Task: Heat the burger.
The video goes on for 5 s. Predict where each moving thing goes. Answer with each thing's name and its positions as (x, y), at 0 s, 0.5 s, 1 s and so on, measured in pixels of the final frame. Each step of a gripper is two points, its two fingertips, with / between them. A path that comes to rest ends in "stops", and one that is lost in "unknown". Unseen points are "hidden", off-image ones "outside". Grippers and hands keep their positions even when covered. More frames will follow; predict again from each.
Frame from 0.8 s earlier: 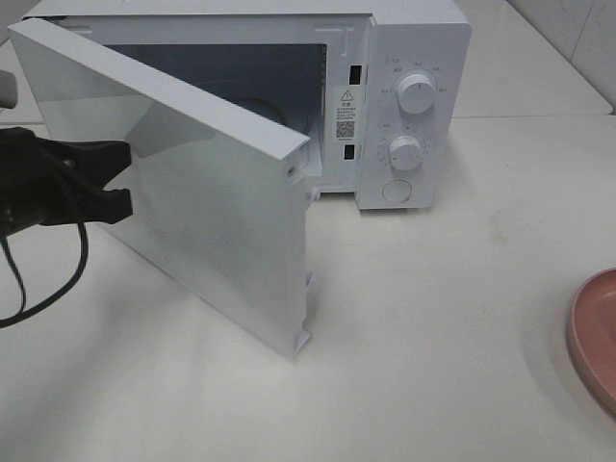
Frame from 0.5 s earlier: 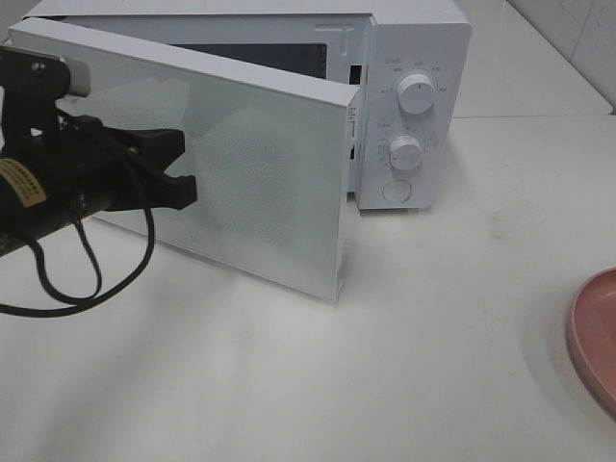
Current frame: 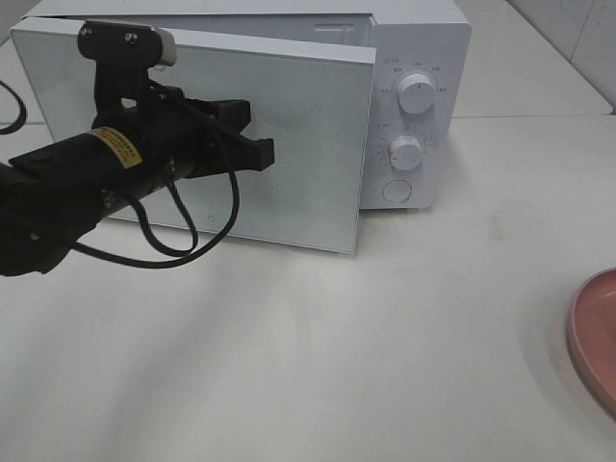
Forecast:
white microwave door: (204, 133) (205, 123) (205, 118) stops
black robot gripper: (272, 153)/(249, 113) (329, 137)/(302, 101) (337, 161)/(313, 127) (320, 205)/(302, 171) (302, 249)/(292, 215) (159, 250)/(143, 193) (44, 250)/(24, 175) outside outside outside outside

